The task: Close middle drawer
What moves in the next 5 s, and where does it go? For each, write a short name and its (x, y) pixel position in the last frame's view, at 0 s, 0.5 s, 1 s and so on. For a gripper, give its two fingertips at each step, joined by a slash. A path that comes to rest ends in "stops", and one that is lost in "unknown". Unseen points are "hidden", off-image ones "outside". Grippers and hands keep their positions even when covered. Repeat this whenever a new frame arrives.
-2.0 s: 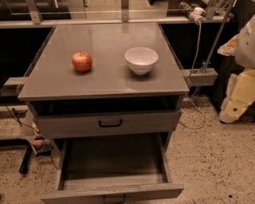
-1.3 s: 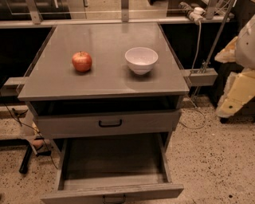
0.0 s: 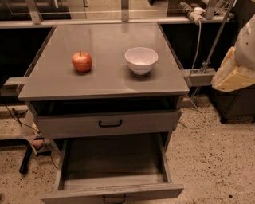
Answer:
gripper with yellow fingers: (213, 82)/(214, 86) (221, 103)/(222, 109) (219, 138)/(221, 144) (215, 162)/(217, 168) (202, 175)/(204, 180) (186, 189)/(188, 194) (178, 192)/(180, 197) (169, 202)/(171, 202) (159, 202)/(161, 202) (153, 202)/(155, 202) (153, 202)/(155, 202)

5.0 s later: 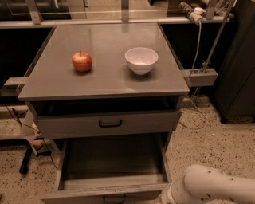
gray drawer with black handle: (113, 171) (113, 171) (113, 171) (113, 171) (113, 171) (113, 171) (113, 160) (113, 156) (113, 154) (113, 152) (113, 151)
gripper with yellow fingers: (153, 202)/(155, 202) (147, 202)/(149, 202) (143, 202)/(145, 202) (142, 198)/(143, 202) (142, 198)/(143, 202) (145, 196)/(141, 202) (158, 184)/(143, 202) (157, 187)/(143, 202) (149, 193)/(142, 202) (142, 196)/(141, 200) (141, 189)/(140, 192)

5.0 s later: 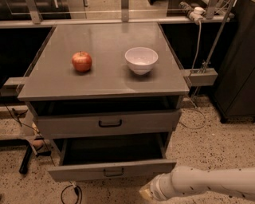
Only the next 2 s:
gripper with yellow fingers: (141, 189)/(140, 192) (139, 180)/(138, 183) (136, 171)/(135, 173) stops

